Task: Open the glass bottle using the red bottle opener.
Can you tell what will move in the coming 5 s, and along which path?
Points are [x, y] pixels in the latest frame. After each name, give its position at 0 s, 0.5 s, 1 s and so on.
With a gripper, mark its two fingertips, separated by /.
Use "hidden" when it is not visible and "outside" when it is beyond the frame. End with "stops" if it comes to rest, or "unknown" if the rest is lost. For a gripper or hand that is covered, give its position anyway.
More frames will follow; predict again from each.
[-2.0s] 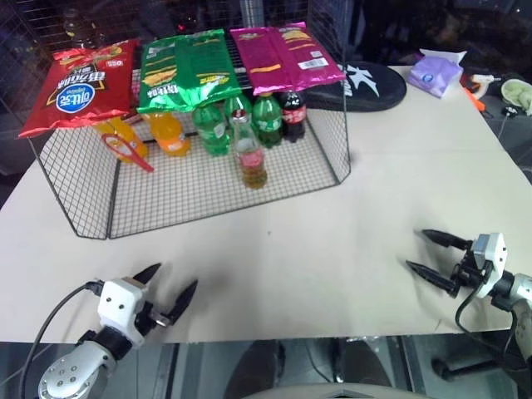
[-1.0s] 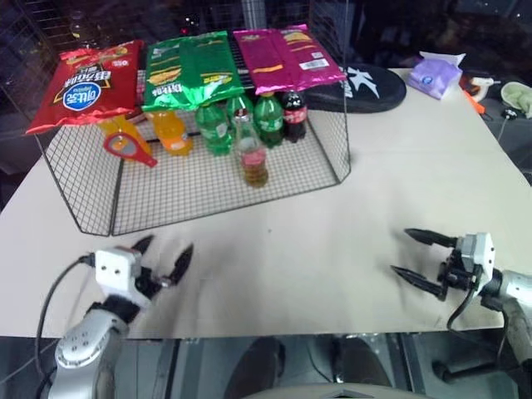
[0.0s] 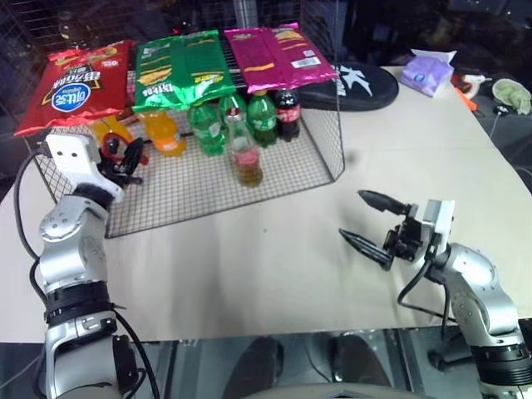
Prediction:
red bottle opener: [123, 150] [131, 153] [176, 172] [265, 209] [288, 220] [321, 206] [355, 193] [369, 184] stops
left gripper: [101, 140]/[141, 138] [128, 144]/[148, 140] [184, 166]/[192, 162] [274, 207]/[285, 204] [284, 219]/[296, 219] [262, 207]/[274, 211] [240, 195]/[253, 204] [228, 157]/[254, 170] [228, 133]/[264, 146] [228, 131]/[266, 143] [229, 132]/[261, 140]
right gripper: [357, 192]/[338, 229] [357, 191]/[338, 229] [343, 193]/[326, 228] [301, 215]/[288, 242] [298, 229]/[288, 244] [328, 217]/[320, 227] [357, 205]/[353, 209] [369, 196]/[365, 200] stops

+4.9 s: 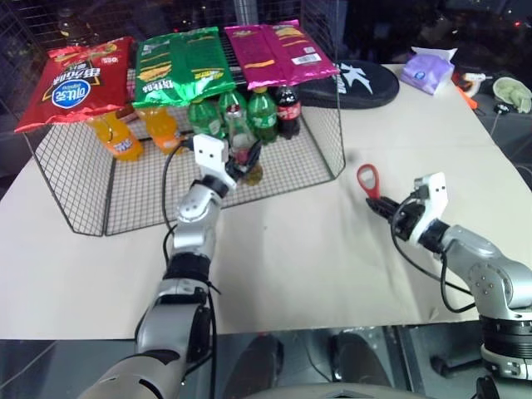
red bottle opener: [370, 184] [369, 184] [368, 183] [368, 182] [368, 181] [365, 182] [365, 183] [364, 182] [362, 181] [360, 180] [356, 164]
glass bottle with amber liquid: [244, 149] [247, 152] [263, 169] [274, 200] [275, 219] [274, 223] stops
red metal bottle cap: [233, 108] [236, 111] [254, 127] [269, 159] [272, 184] [269, 191] [268, 195] [268, 195] [268, 195] [268, 195] [274, 193]
left gripper: [229, 132]/[261, 140] [233, 136]/[264, 144] [254, 153]/[284, 163] [267, 181]/[296, 198] [269, 195]/[300, 220] [265, 191]/[298, 220] [264, 190]/[299, 221] [264, 192]/[297, 221] [264, 191]/[294, 219] [264, 190]/[291, 217] [267, 192]/[287, 210]
right gripper: [370, 196]/[366, 199] [369, 196]/[365, 199] [368, 196]/[364, 199] [367, 194]/[363, 198] [367, 194]/[363, 197] [365, 194]/[360, 198] [365, 195]/[361, 198] [364, 194]/[360, 198] [363, 193]/[358, 197] [362, 191]/[357, 196] [359, 175]/[354, 181]

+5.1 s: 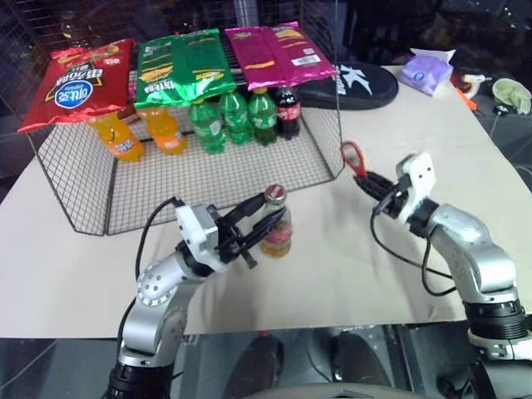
red bottle opener: [355, 160] [318, 190] [298, 191] [289, 190] [286, 190] [283, 190] [283, 187] [283, 184] [284, 179] stops
right gripper: [358, 171]/[353, 177] [325, 186]/[323, 195] [309, 183]/[310, 196] [300, 180]/[303, 195] [296, 182]/[298, 197] [292, 185]/[293, 199] [292, 179]/[294, 192] [294, 170]/[298, 184] [294, 164]/[299, 178] [297, 163]/[300, 177] [297, 169]/[298, 183]

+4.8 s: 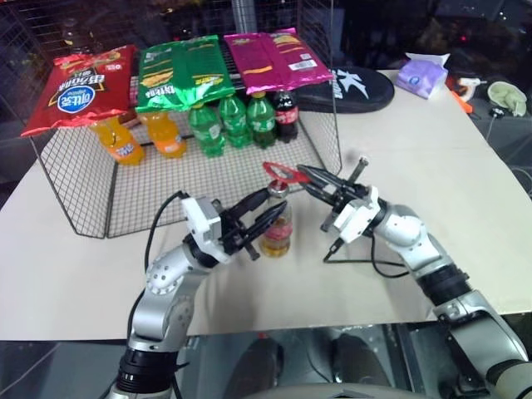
red bottle opener: [286, 174] [288, 179] [290, 185] [289, 186] [286, 186] [289, 176] [303, 145] [321, 144] [322, 153] [322, 157] [335, 163]
glass bottle with amber liquid: [276, 221] [276, 222] [275, 222] [275, 222] [274, 223] [275, 222] [277, 223] [276, 221] [268, 221] [265, 225] [267, 230]
red metal bottle cap: [278, 187] [277, 188] [276, 189] [276, 188] [274, 187] [282, 187] [308, 199] [340, 195] [343, 189] stops
left gripper: [271, 188]/[288, 201] [270, 188]/[287, 202] [269, 189]/[286, 203] [269, 189]/[285, 202] [267, 189]/[283, 202] [269, 188]/[284, 201] [274, 188]/[289, 202] [273, 185]/[288, 198] [259, 194]/[285, 213] [255, 202]/[284, 222] [254, 214]/[280, 238]
right gripper: [297, 165]/[298, 180] [297, 173]/[297, 186] [297, 181]/[296, 192] [296, 180]/[297, 192] [294, 175]/[297, 189] [298, 161]/[303, 176] [315, 133]/[317, 148] [331, 139]/[329, 151] [331, 151]/[328, 162] [329, 154]/[327, 166] [342, 162]/[338, 170]

